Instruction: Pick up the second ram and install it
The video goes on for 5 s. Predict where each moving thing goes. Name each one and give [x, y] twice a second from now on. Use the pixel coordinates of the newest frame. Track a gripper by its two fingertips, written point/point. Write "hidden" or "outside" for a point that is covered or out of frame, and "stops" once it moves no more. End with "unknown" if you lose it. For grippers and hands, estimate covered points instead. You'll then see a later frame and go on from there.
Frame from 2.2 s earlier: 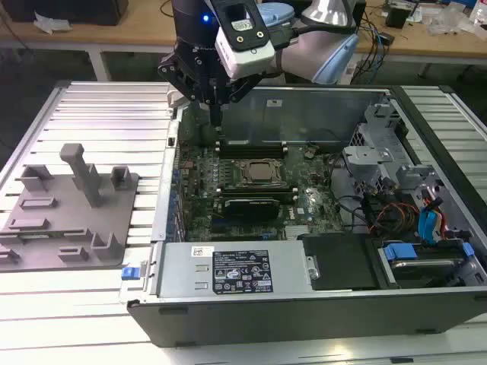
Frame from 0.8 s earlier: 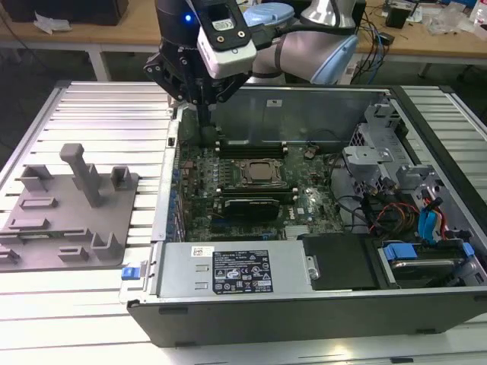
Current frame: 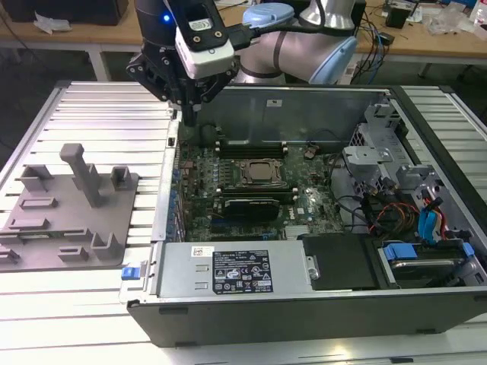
gripper: [189, 129]/[189, 129] [179, 129]/[179, 129] [171, 130]/[171, 130] [159, 130]/[159, 130] [147, 130]/[147, 130] [131, 131]/[131, 131] [120, 131]/[120, 131] [111, 131]/[111, 131] [102, 132]/[102, 132] [92, 133]/[92, 133] [77, 135]/[77, 135]

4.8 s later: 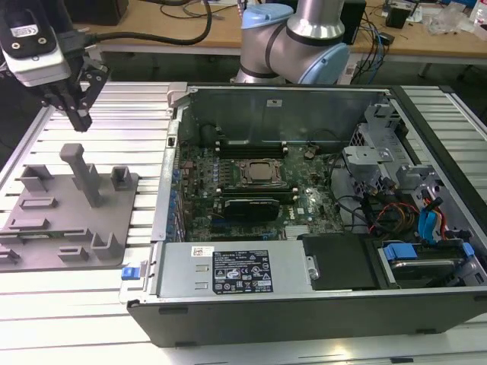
gripper: [82, 135]/[82, 135] [67, 136]/[67, 136] [40, 139]/[40, 139] [24, 142]/[24, 142] [13, 150]/[13, 150] [10, 163]/[10, 163] [9, 172]/[9, 172] [11, 179]/[11, 179] [13, 183]/[13, 183] stops

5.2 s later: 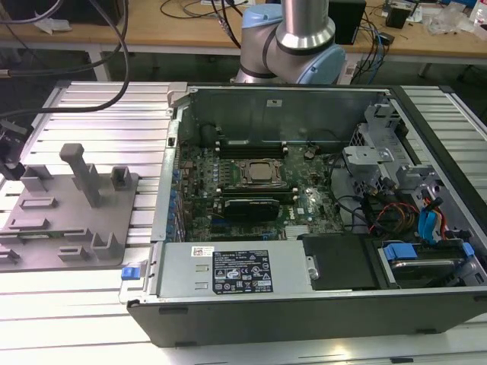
gripper: [14, 184]/[14, 184] [14, 184]/[14, 184] [13, 186]/[13, 186] [12, 187]/[12, 187] [12, 188]/[12, 188] [12, 189]/[12, 189] [12, 191]/[12, 191] [13, 193]/[13, 193] [14, 196]/[14, 196] [16, 199]/[16, 199] [17, 205]/[17, 205]

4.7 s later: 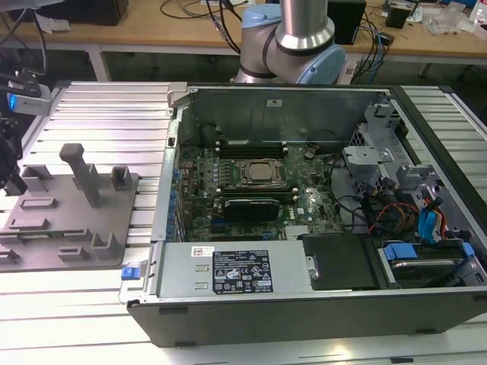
gripper: [16, 199]/[16, 199] [17, 208]/[17, 208] [20, 217]/[20, 217] [21, 222]/[21, 222] [23, 219]/[19, 226] [26, 221]/[20, 235] [30, 231]/[24, 244] [34, 236]/[28, 249] [35, 236]/[29, 250] [34, 239]/[31, 247] [32, 242]/[32, 243]

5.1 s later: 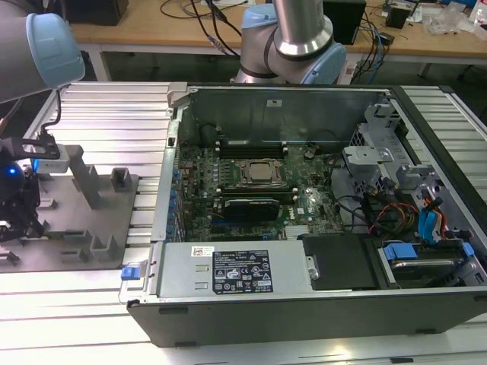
green RAM stick: [40, 236] [39, 234] [37, 229] [33, 223] [30, 217] [26, 211] [22, 204] [20, 198] [18, 192] [17, 186] [15, 176]
gripper: [32, 243]/[32, 243] [32, 242]/[32, 242] [27, 235]/[27, 235] [22, 229]/[22, 229] [16, 223]/[16, 223] [9, 215]/[9, 215] [4, 209]/[4, 209] outside outside outside outside

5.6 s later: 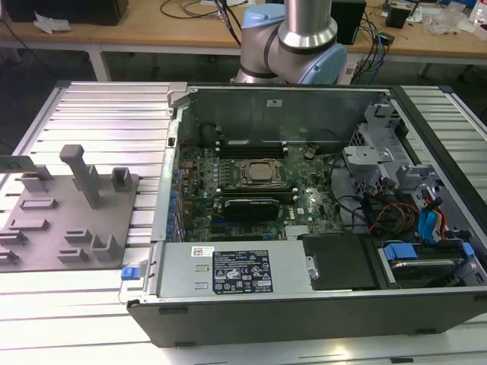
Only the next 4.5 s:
green RAM stick: [12, 164] [10, 156] [8, 147] [6, 138] [8, 134] [13, 133] [18, 133] [23, 133] [26, 133] [30, 133]
gripper: outside outside outside outside outside outside outside outside [2, 134]/[2, 134] [12, 134]/[12, 134]

